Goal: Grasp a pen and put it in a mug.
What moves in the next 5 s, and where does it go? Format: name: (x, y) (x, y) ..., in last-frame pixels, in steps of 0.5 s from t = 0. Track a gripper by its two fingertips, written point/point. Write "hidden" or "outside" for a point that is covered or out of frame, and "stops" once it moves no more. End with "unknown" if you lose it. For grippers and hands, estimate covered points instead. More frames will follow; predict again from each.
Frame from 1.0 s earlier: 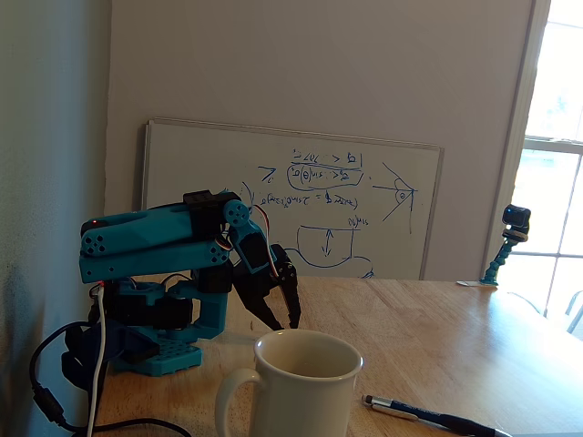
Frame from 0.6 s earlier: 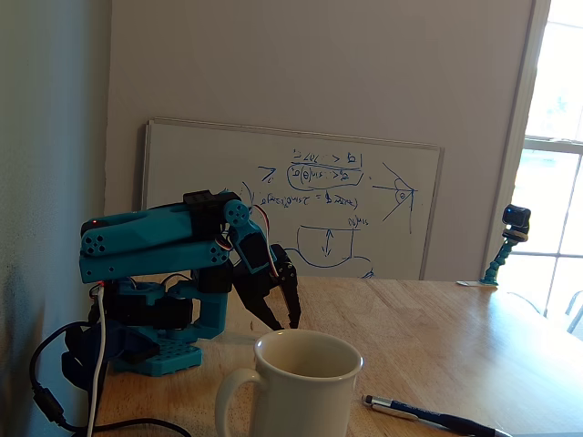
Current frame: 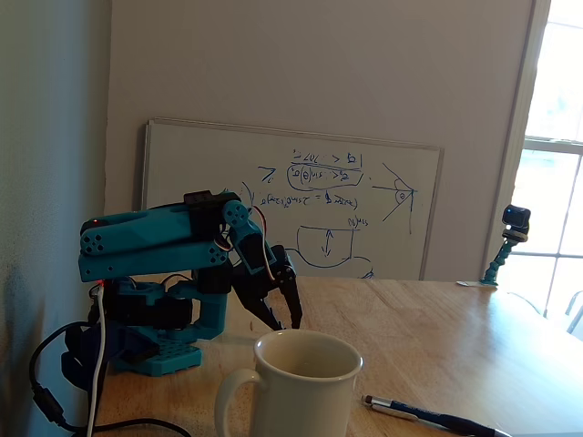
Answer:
dark blue pen with silver ends: (438, 419) (438, 419) (438, 419) (438, 419) (438, 419) (437, 420) (436, 417) (432, 394) (394, 335) (389, 286) (382, 246)
black robot gripper: (281, 332)/(296, 328) (287, 333)/(299, 329) (352, 347)/(357, 351) (381, 370)/(387, 379) (422, 393)/(432, 408) (428, 418)/(435, 435) (427, 419)/(430, 427) (425, 396)/(429, 400) (395, 339)/(401, 338) (395, 299)/(398, 287) (383, 247)/(388, 240)

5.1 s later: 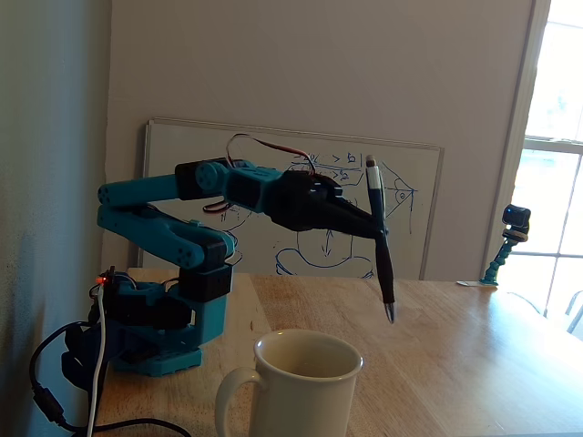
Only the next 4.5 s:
dark blue pen with silver ends: (381, 239) (346, 214) (315, 311) (323, 357) (300, 374) (293, 376) stops
black robot gripper: (381, 237)/(386, 231) (345, 206)/(354, 202) (312, 310)/(325, 305) (317, 291)/(339, 288) (345, 286)/(358, 277) (386, 282)/(390, 272) (373, 292)/(375, 283) (334, 306)/(338, 299) (301, 320)/(308, 315) (278, 330)/(290, 327)

